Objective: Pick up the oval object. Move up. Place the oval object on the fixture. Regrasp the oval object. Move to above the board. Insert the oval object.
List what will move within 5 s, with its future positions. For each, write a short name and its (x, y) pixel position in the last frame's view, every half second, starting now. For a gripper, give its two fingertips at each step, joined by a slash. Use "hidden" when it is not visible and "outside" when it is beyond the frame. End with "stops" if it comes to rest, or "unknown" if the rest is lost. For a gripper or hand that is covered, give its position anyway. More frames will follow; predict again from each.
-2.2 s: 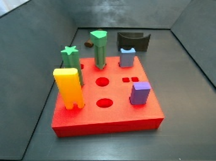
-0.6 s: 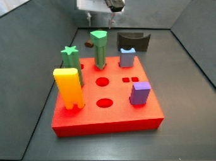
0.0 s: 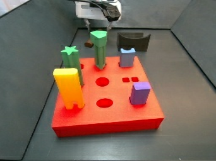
brown oval peg: (94, 38) (94, 38) (94, 38) (94, 38) (94, 34) (94, 25) (93, 13) (96, 3) hidden hidden hidden
gripper: (107, 35)/(91, 33) (107, 37)/(91, 35) (103, 36)/(96, 35) (102, 36)/(95, 35) (103, 33)/(95, 32) (103, 24)/(95, 24) (103, 12)/(95, 12) outside outside outside outside

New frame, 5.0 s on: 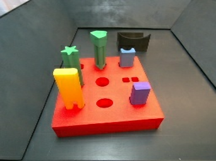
brown oval peg: hidden (136, 0) (137, 1) (136, 8) (135, 24) (134, 36) stops
gripper: outside (140, 1)/(130, 2) (140, 2)/(130, 2) (138, 17)/(129, 17) (137, 35)/(128, 34) (137, 40)/(129, 40) (144, 33)/(125, 32) (147, 18)/(127, 18) (138, 18)/(117, 16) (127, 18)/(106, 16) (118, 27)/(97, 23)

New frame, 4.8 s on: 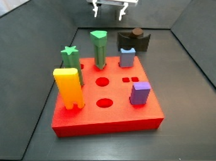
brown oval peg: (134, 36) (134, 36) (134, 36) (134, 36) (134, 36) (134, 36) (134, 36) (134, 36) hidden (135, 35) (134, 30)
green three-prong peg: (100, 49) (100, 49) (100, 49) (100, 49) (100, 49) (100, 49) (100, 49) (103, 50) (106, 51) stops
gripper: (120, 22)/(99, 20) (116, 34)/(96, 28) (113, 39)/(98, 29) (111, 39)/(103, 26) (109, 40)/(107, 23) (107, 40)/(107, 22) (117, 40)/(117, 21) (126, 40)/(126, 21) (132, 40)/(131, 22) (138, 40)/(137, 22) (137, 26)/(137, 17)

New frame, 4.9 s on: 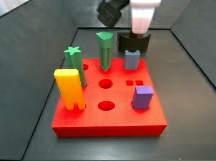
brown oval peg: (134, 32) (131, 23) (129, 10) (123, 1) (111, 0) (98, 3) (92, 7) (93, 11) (97, 14) (100, 17) (101, 23)
gripper: (137, 28)/(138, 20) (134, 13)/(135, 4) outside outside outside outside outside outside outside outside outside

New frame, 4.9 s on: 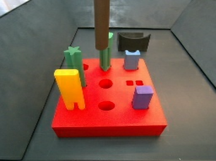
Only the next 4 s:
brown oval peg: (102, 22) (99, 30) (97, 38) (106, 48) (106, 63) (105, 71) (106, 76) (107, 80) (109, 87)
gripper: outside outside outside (116, 25)/(108, 16) (109, 47)/(110, 36) (107, 58)/(110, 45) (107, 60)/(110, 48) (110, 63)/(112, 51) (112, 77)/(114, 64)

